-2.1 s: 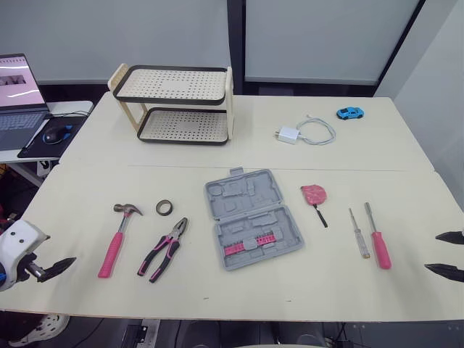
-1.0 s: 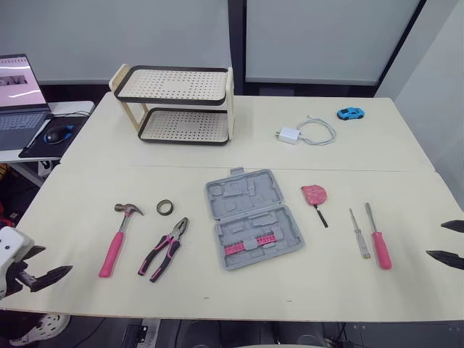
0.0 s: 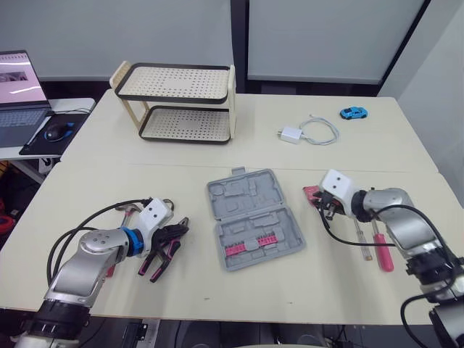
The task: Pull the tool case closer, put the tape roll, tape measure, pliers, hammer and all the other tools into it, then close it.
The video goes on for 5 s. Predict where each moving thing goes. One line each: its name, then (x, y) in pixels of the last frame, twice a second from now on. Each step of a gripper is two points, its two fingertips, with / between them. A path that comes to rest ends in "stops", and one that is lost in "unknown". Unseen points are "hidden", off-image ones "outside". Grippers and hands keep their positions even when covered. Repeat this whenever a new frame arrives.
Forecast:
grey tool case: (253, 219) (253, 219) (253, 219) (254, 222) (262, 237) (263, 249) (261, 260) (259, 271) (259, 278) stops
left gripper: (188, 228)/(189, 230) (208, 223)/(210, 225) (218, 222)/(218, 224) (220, 219)/(220, 221) (227, 232)/(228, 233) (227, 241)/(227, 243) (225, 250)/(225, 252) (223, 259)/(223, 261) (221, 267)/(221, 269) stops
right gripper: (312, 195)/(312, 202) (297, 199)/(297, 201) (287, 202)/(288, 204) (283, 210)/(283, 211) (294, 231)/(295, 232) (296, 244)/(297, 245) (296, 254)/(297, 256) (296, 265)/(297, 267) (295, 271)/(296, 272) (296, 273)/(296, 274) (299, 272)/(300, 273)

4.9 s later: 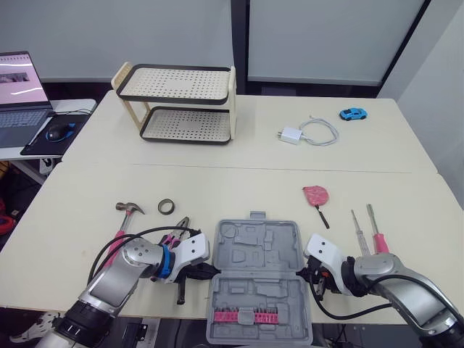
black tape roll: (166, 207) (166, 207) (166, 207) (166, 207) (166, 207) (166, 207) (166, 207) (166, 207) (167, 206) (175, 199) (198, 200)
left gripper: (221, 270)/(220, 272) (208, 263)/(208, 266) (123, 248)/(129, 255) (72, 265)/(94, 278) (70, 255)/(94, 270) (104, 218)/(123, 239) (138, 201)/(148, 219) (158, 203)/(164, 218) (167, 204)/(172, 215) (179, 201)/(181, 204) (201, 203)/(203, 207)
right gripper: (296, 273)/(296, 274) (314, 268)/(315, 270) (372, 240)/(372, 245) (423, 238)/(411, 257) (400, 231)/(385, 262) (336, 216)/(328, 251) (288, 206)/(281, 243) (271, 207)/(262, 243) (267, 210)/(258, 246) (270, 213)/(260, 249) (277, 216)/(265, 252)

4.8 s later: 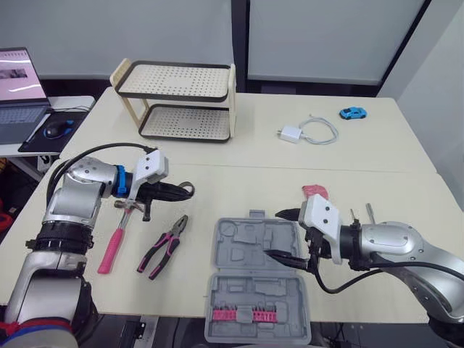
black tape roll: (186, 189) (215, 217) (227, 228) (228, 228) stops
left gripper: (190, 192)/(191, 196) (218, 220)/(220, 223) (230, 230)/(232, 234) (232, 230)/(234, 234) (229, 216)/(231, 229) (232, 220)/(232, 226) (235, 224)/(234, 227) (191, 209)/(191, 211) (124, 237)/(135, 247) (78, 260)/(99, 278) (131, 221)/(146, 246)
right gripper: (275, 215)/(264, 252) (280, 219)/(266, 253) (282, 222)/(266, 253) (282, 222)/(266, 253) (282, 221)/(266, 252) (282, 221)/(266, 251) (283, 221)/(266, 251) (315, 211)/(296, 240) (380, 234)/(359, 261) (429, 252)/(406, 277) (389, 221)/(369, 243)

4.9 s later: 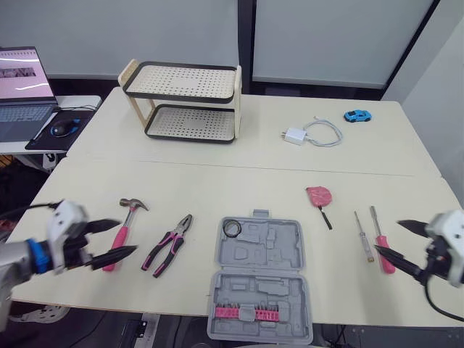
pink tape measure: (316, 195) (316, 195) (316, 195) (319, 196) (324, 207) (331, 247) (337, 286) (338, 291) stops
left gripper: (121, 223)/(138, 246) (172, 214)/(181, 246) (224, 206)/(225, 245) (239, 200)/(241, 240) (235, 212)/(234, 251) (233, 230)/(228, 273) (232, 246)/(223, 292) (231, 248)/(223, 293) (235, 251)/(226, 298) (243, 257)/(233, 307) (247, 259)/(235, 311)
right gripper: (397, 222)/(374, 246) (361, 215)/(346, 232) (325, 209)/(319, 217) (319, 210)/(317, 214) (330, 221)/(328, 224) (336, 264)/(333, 267) (338, 307)/(336, 310) (343, 310)/(339, 321) (354, 299)/(349, 329) (345, 271)/(354, 312) (336, 270)/(346, 309)

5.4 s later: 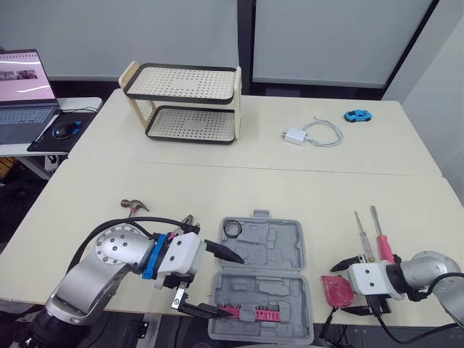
pink tape measure: (338, 291) (337, 283) (330, 257) (301, 232) (292, 235) (287, 235) stops
left gripper: (244, 262)/(233, 315) (242, 259)/(232, 309) (236, 244)/(230, 290) (228, 221)/(229, 261) (233, 222)/(233, 261) (234, 226)/(234, 266) (233, 226)/(233, 265) (231, 223)/(232, 262) (230, 220)/(231, 258) stops
right gripper: (331, 270)/(341, 309) (331, 269)/(337, 300) (326, 245)/(329, 273) (300, 221)/(301, 246) (291, 224)/(292, 247) (287, 224)/(288, 250) (286, 222)/(288, 248) (286, 222)/(287, 244) (286, 222)/(287, 239) (290, 223)/(289, 237) (290, 224)/(289, 235)

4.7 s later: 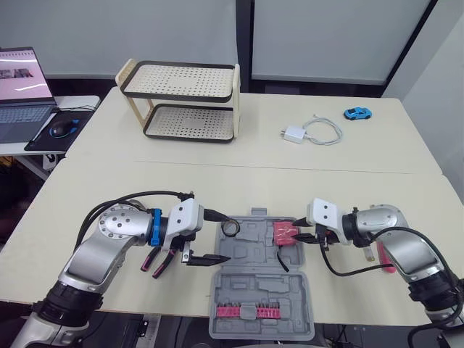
left gripper: (230, 219)/(231, 258) (230, 218)/(231, 257) (231, 218)/(232, 257) (232, 218)/(233, 257) (232, 219)/(233, 257) (232, 219)/(233, 258) (232, 220)/(233, 259) (222, 213)/(224, 251) (208, 205)/(213, 240) (178, 211)/(190, 240) (143, 221)/(163, 242)
right gripper: (292, 224)/(291, 236) (289, 223)/(287, 235) (287, 224)/(286, 235) (286, 224)/(285, 236) (287, 224)/(286, 236) (288, 224)/(287, 236) (290, 225)/(288, 236) (289, 220)/(288, 232) (288, 214)/(287, 227) (319, 216)/(315, 237) (357, 220)/(350, 251)

